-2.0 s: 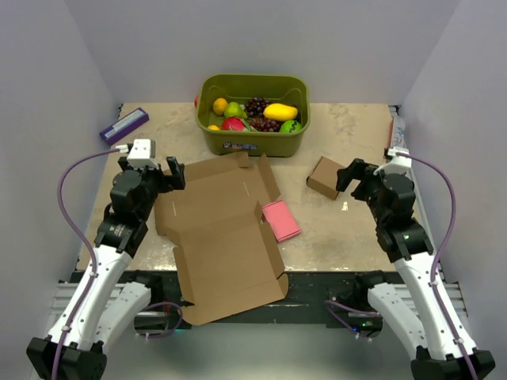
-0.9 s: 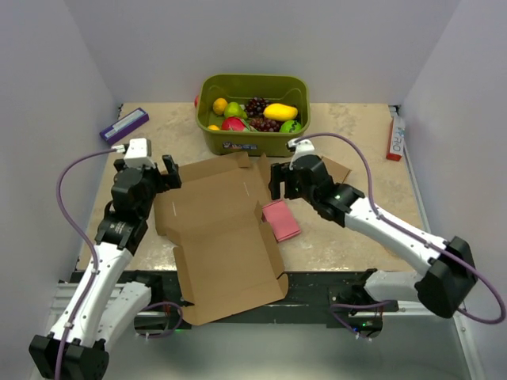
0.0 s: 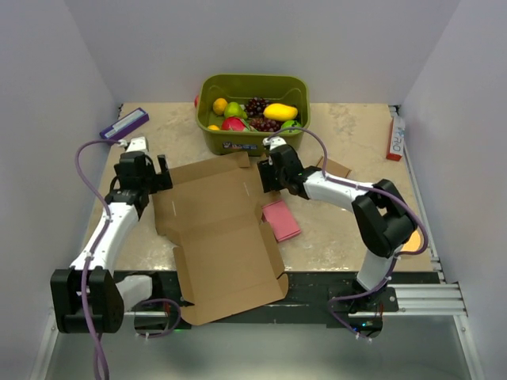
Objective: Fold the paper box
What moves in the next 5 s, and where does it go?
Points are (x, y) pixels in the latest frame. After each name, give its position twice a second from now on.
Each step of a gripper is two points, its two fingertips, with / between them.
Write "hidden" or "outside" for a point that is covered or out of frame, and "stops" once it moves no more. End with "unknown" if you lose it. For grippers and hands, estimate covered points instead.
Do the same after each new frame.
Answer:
large brown foldable cardboard box: (221, 236) (221, 238) (220, 233) (219, 234) (224, 238) (234, 235) (225, 199) (203, 177) (184, 167) (166, 164) (155, 162)
flat pink box: (280, 220) (280, 220) (276, 219) (275, 220) (275, 220) (275, 220) hidden (273, 182) (273, 182) hidden hidden
robot's left gripper: (138, 183)/(165, 178) (132, 178)/(155, 170) (160, 150)/(181, 154) (167, 145)/(188, 156) (182, 153)/(192, 160) (195, 162)/(195, 162) (166, 147)/(166, 147) (134, 144)/(134, 144) (105, 153)/(105, 153) (84, 164)/(84, 164) (82, 165)/(82, 165)
robot's right gripper: (264, 183)/(279, 178) (264, 181)/(264, 181) (254, 164)/(255, 164) (252, 162)/(252, 161) (253, 166)/(254, 165) (254, 165)/(258, 161) (263, 158)/(286, 143) (264, 180)/(286, 169) (261, 189)/(281, 180) (239, 199)/(256, 192) (233, 192)/(248, 188)

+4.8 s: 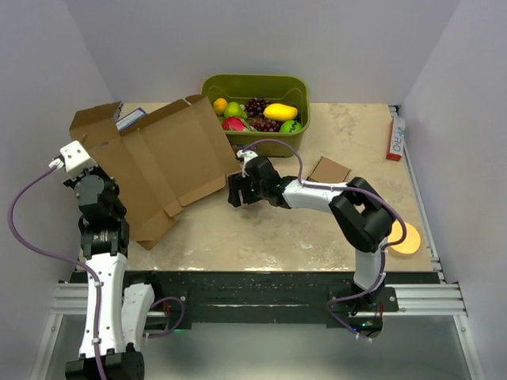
large brown foldable cardboard box: (155, 162) (155, 162) (158, 163) (181, 165) (219, 187) (239, 210) (241, 219) (242, 224) (247, 207) (253, 189) (253, 189)
flat pink box: hidden (299, 173) hidden (333, 173) hidden hidden (336, 172) stops
small closed brown box: (328, 177) (334, 177) (352, 177) (370, 177) (374, 177) stops
robot's left gripper: (82, 165)/(82, 165) (82, 164)/(82, 164) (85, 163)/(85, 163) (110, 151)/(110, 151) (160, 146)/(160, 146) (185, 156)/(185, 156) (190, 159)/(190, 159) (194, 161)/(194, 161) (168, 146)/(193, 159) (158, 151)/(185, 156) (168, 156)/(192, 161)
robot's right gripper: (230, 199)/(246, 193) (248, 178)/(264, 176) (287, 176)/(304, 177) (311, 175)/(331, 178) (295, 159)/(319, 153) (267, 171)/(290, 153) (246, 163)/(266, 141) (243, 155)/(256, 139) (270, 158)/(271, 158) (314, 150)/(315, 149) (318, 152)/(319, 152)

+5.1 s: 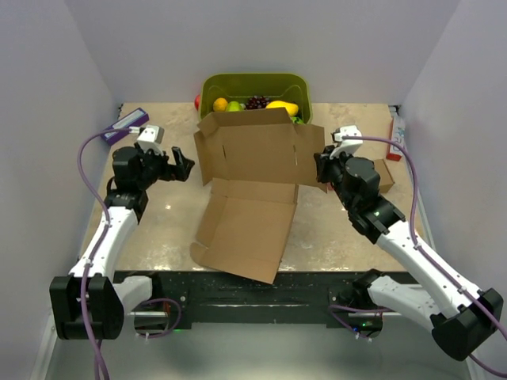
large brown foldable cardboard box: (253, 190) (248, 194) (244, 197) (248, 203) (255, 209) (256, 208) (257, 208) (261, 206) (264, 205) (265, 206) (269, 206)
robot's left gripper: (169, 157)/(193, 161) (180, 164)/(201, 167) (187, 163)/(199, 164) (194, 161)/(194, 161) (208, 159)/(208, 159) (203, 162)/(203, 162) (200, 162)/(200, 162) (204, 161)/(204, 161) (208, 162)/(208, 162) stops
robot's right gripper: (317, 153)/(317, 153) (310, 156)/(310, 155) (304, 160)/(304, 160) (304, 160)/(304, 160) (299, 166)/(326, 164) (313, 167)/(334, 174) (285, 178)/(300, 188) (271, 160)/(280, 177) (286, 139)/(288, 158) (289, 135)/(291, 156) (291, 151)/(292, 165)

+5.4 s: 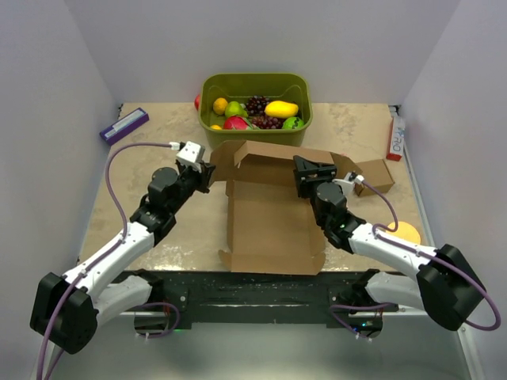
large brown foldable cardboard box: (277, 205) (286, 208) (296, 213) (300, 214) (301, 214) (303, 215) (305, 216) (304, 217) stops
robot's left gripper: (214, 164)/(214, 164) (220, 168)/(220, 168) (198, 158)/(217, 166) (247, 196)/(257, 204) (260, 233)/(263, 236) (254, 240)/(256, 242) (260, 216)/(263, 217) (257, 201)/(261, 202) (245, 198)/(247, 198) (252, 197)/(253, 198) (267, 201)/(268, 201)
robot's right gripper: (296, 156)/(296, 169) (303, 159)/(303, 159) (302, 165)/(302, 165) (305, 164)/(305, 164) (308, 166)/(308, 166) (309, 168)/(309, 168) (312, 169)/(312, 170) (312, 171)/(312, 171) (313, 173)/(313, 173) (313, 175)/(313, 176) (313, 177)/(313, 177)

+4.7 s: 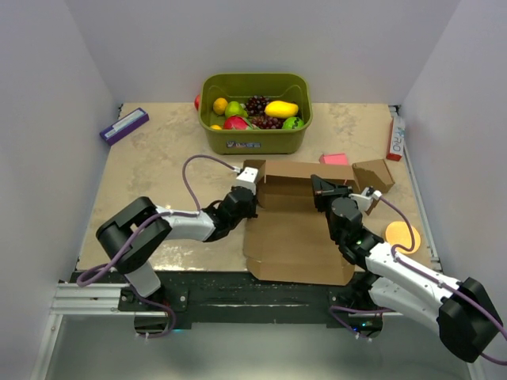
large brown foldable cardboard box: (303, 219) (303, 221) (303, 221) (304, 221) (305, 222) (307, 223) (309, 224) stops
robot's left gripper: (256, 199)/(257, 199) (266, 201)/(267, 201) (260, 190)/(262, 191) (263, 175)/(264, 176) (265, 178)/(265, 178) (263, 183)/(268, 186) (216, 170)/(240, 178) (228, 193)/(248, 200) (257, 194)/(268, 202) (263, 198)/(272, 207) (229, 175)/(245, 184)
robot's right gripper: (313, 176)/(313, 177) (314, 177)/(314, 178) (315, 179)/(315, 179) (316, 179)/(316, 179) (316, 179)/(316, 180) (319, 184)/(319, 184) (321, 188)/(321, 189) stops

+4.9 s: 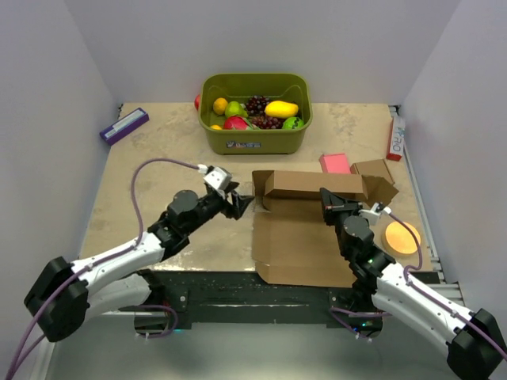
large brown foldable cardboard box: (312, 225) (312, 225) (313, 224) (319, 225) (324, 224) (321, 222) (315, 222) (311, 222) (314, 222) (319, 223) (322, 225)
flat pink box: (337, 171) (337, 171) (337, 171) (337, 171) (332, 167) (330, 165) stops
robot's left gripper: (238, 183)/(253, 195) (223, 166)/(239, 168) (240, 170)/(255, 175) (247, 180)/(261, 189) (259, 189)/(272, 198) (231, 192)/(251, 200) (238, 226)/(258, 234) (239, 226)/(261, 233) (252, 214)/(272, 226) (266, 216)/(285, 228) (261, 221)/(280, 230)
robot's right gripper: (321, 190)/(321, 190) (321, 190)/(321, 190) (321, 189)/(321, 189) (323, 188)/(323, 188) (323, 187)/(323, 187) (320, 187)/(320, 187) (306, 177)/(306, 177) (304, 177)/(304, 178) (308, 181)/(308, 182) (309, 184)/(309, 184) (312, 187)/(312, 187)

